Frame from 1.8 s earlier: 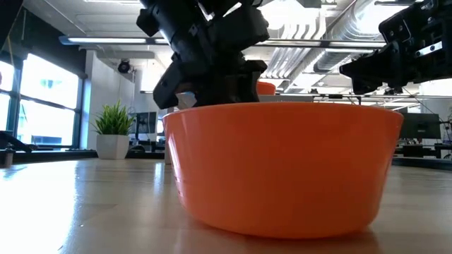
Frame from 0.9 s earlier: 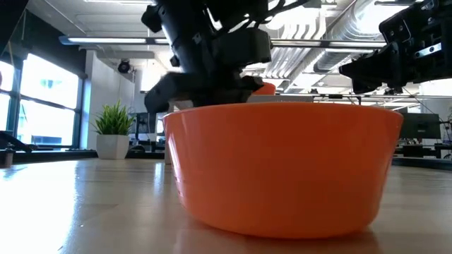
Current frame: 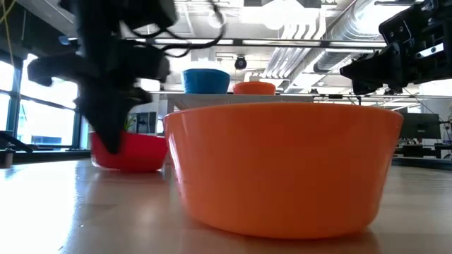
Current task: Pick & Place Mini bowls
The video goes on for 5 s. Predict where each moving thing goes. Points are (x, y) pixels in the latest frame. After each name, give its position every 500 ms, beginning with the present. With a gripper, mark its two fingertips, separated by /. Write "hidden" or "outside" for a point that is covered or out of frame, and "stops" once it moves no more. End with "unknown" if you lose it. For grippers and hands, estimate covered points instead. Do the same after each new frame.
red bowl: (129, 152) (113, 154) (113, 154) (119, 154) (132, 75) (168, 58) (210, 56) hidden hidden hidden hidden
robot's left gripper: (114, 156)/(114, 156) (104, 159)/(99, 159) (114, 140)/(105, 141) (105, 150)/(104, 150) (121, 69)/(121, 69) (166, 19)/(166, 19) (214, 52)/(214, 52) (210, 74)/(210, 74) (209, 85)/(209, 85) (206, 86)/(206, 86) (209, 79)/(210, 79)
robot's right gripper: (342, 70)/(342, 70) (341, 72)/(340, 72) (341, 73)/(341, 73) (338, 78)/(338, 78) (338, 80)/(338, 80) (336, 78)/(336, 78) (335, 71)/(335, 71) (336, 78)/(336, 78) stops

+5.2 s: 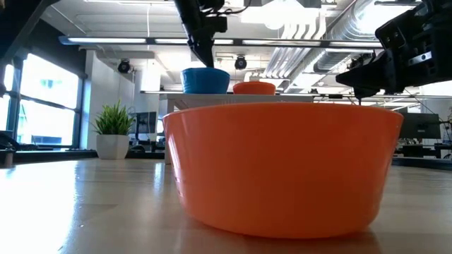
robot's left gripper: (213, 71)/(214, 71) (220, 60)/(220, 60) (205, 55)/(205, 55) (194, 65)/(194, 65) (174, 66)/(174, 66) (166, 73)/(166, 73) (166, 75)/(166, 75) (166, 75)/(166, 75) (166, 75)/(166, 75) (166, 75)/(166, 75) (165, 81)/(165, 81)
robot's right gripper: (337, 78)/(337, 78) (337, 70)/(337, 71) (335, 72)/(335, 72) (323, 57)/(323, 59) (341, 75)/(348, 78) (364, 113)/(377, 115) (364, 139)/(375, 140) (359, 152)/(366, 153) (371, 147)/(371, 147) (384, 124)/(384, 124) (351, 142)/(351, 142)

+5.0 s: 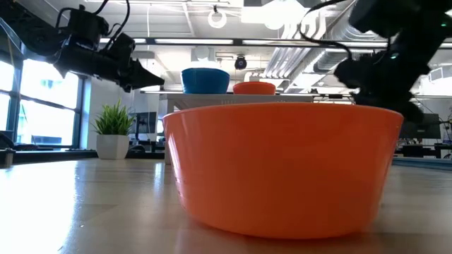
robot's left gripper: (165, 81)/(165, 81) (164, 86)/(164, 86) (162, 93)/(162, 93) (173, 81)/(173, 80) (182, 58)/(182, 58) (216, 70)/(216, 70) (233, 78)/(231, 76) (248, 91)/(243, 87) (244, 122)/(238, 126) (240, 160)/(238, 164) (241, 93)/(241, 93)
robot's right gripper: (351, 142)/(351, 142) (288, 147)/(288, 147) (258, 130)/(262, 132) (299, 100)/(299, 100) (338, 62)/(338, 62) (338, 56)/(338, 56) (335, 59)/(335, 59) (333, 60)/(333, 60) (333, 56)/(333, 56) (334, 51)/(334, 51) (334, 44)/(334, 44)

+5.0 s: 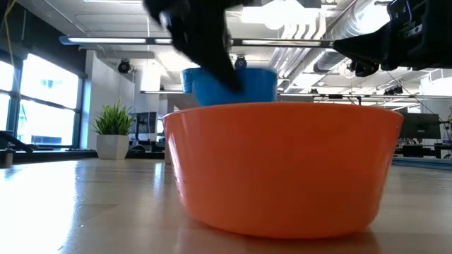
blue bowl: (234, 91) (207, 23) (201, 41) (202, 60) (203, 66) (204, 78) stops
robot's left gripper: (241, 93)/(241, 93) (219, 11)/(219, 11) (212, 35)/(212, 35) (213, 58)/(213, 58) (213, 65)/(213, 64) (211, 65)/(213, 64) (229, 36)/(229, 36) (236, 61)/(236, 60) (240, 100)/(240, 100) (231, 125)/(232, 126) (229, 128)/(230, 131)

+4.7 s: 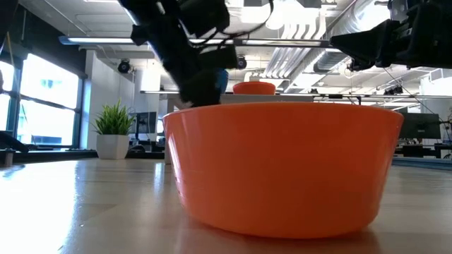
red bowl: hidden hidden hidden hidden (98, 153) (103, 153) (109, 152) stops
robot's left gripper: (229, 129)/(231, 131) (225, 141)/(226, 146) (226, 149)/(227, 154) (207, 136)/(207, 136) (116, 153)/(116, 153) (101, 150)/(101, 150) (114, 150)/(115, 151) (107, 119)/(110, 120) (102, 122)/(107, 122) (107, 133)/(112, 132) (108, 147)/(110, 148)

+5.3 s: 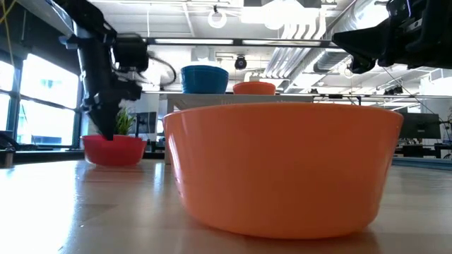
red bowl: (114, 150) (138, 71) (179, 49) (201, 63) hidden hidden hidden hidden (206, 88) stops
blue bowl: (204, 78) (204, 78) (204, 78) (204, 78) (204, 78) (204, 78) (204, 78) (204, 78) (180, 71) (164, 91) (173, 140)
blue bowl: (206, 81) (206, 81) (206, 81) (206, 81) (206, 81) (206, 81) (206, 81) (206, 81) (182, 75) (166, 96) (173, 145)
robot's left gripper: (110, 142)/(111, 142) (125, 69)/(125, 69) (164, 53)/(164, 53) (188, 68)/(188, 68) (190, 84)/(190, 84) (188, 87)/(191, 85) (185, 68)/(188, 67) (192, 65)/(192, 65) (167, 80)/(167, 80) (172, 66)/(172, 66) (173, 57)/(173, 57)
robot's right gripper: (334, 37)/(334, 37) (333, 38)/(333, 38) (333, 37)/(333, 37) (333, 38)/(333, 38) (333, 38)/(333, 38) (333, 39)/(333, 39) (333, 40)/(333, 40) (332, 46)/(332, 46) (324, 82)/(324, 82) (324, 64)/(322, 71) (330, 60)/(327, 67)

